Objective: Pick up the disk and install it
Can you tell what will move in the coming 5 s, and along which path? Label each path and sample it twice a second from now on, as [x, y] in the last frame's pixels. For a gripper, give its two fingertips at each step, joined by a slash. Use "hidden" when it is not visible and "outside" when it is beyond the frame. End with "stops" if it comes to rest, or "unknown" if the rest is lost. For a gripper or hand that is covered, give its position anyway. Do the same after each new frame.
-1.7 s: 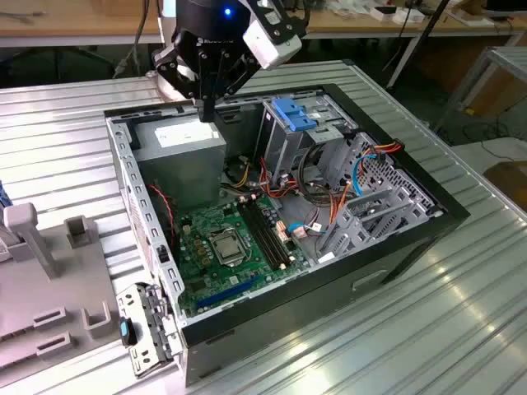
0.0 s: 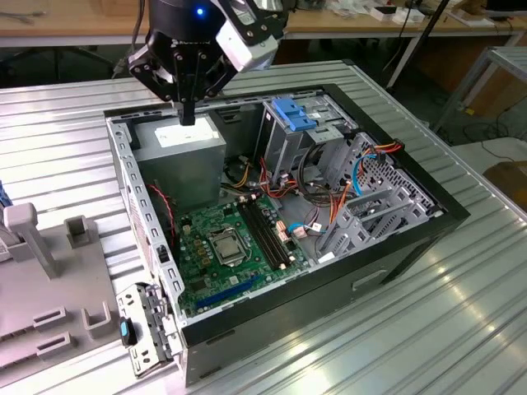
gripper: [194, 122]/[194, 122] [187, 123]/[187, 123] [183, 124]/[182, 124] [178, 124]/[178, 125] [173, 125]/[173, 125] [169, 126]/[168, 126] [163, 127]/[162, 127] [154, 129]/[153, 129] [144, 129]/[143, 129] [131, 127]/[130, 127] [107, 129]/[106, 129]

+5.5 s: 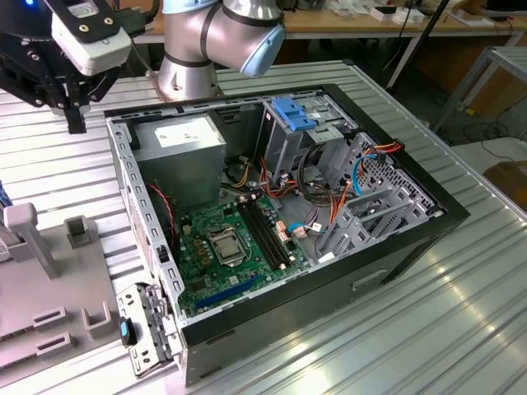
gripper: [87, 131]/[87, 131] [72, 132]/[71, 132] [60, 134]/[59, 134] [44, 136]/[43, 136] [25, 139]/[25, 139] [10, 141]/[10, 141] outside outside outside outside outside

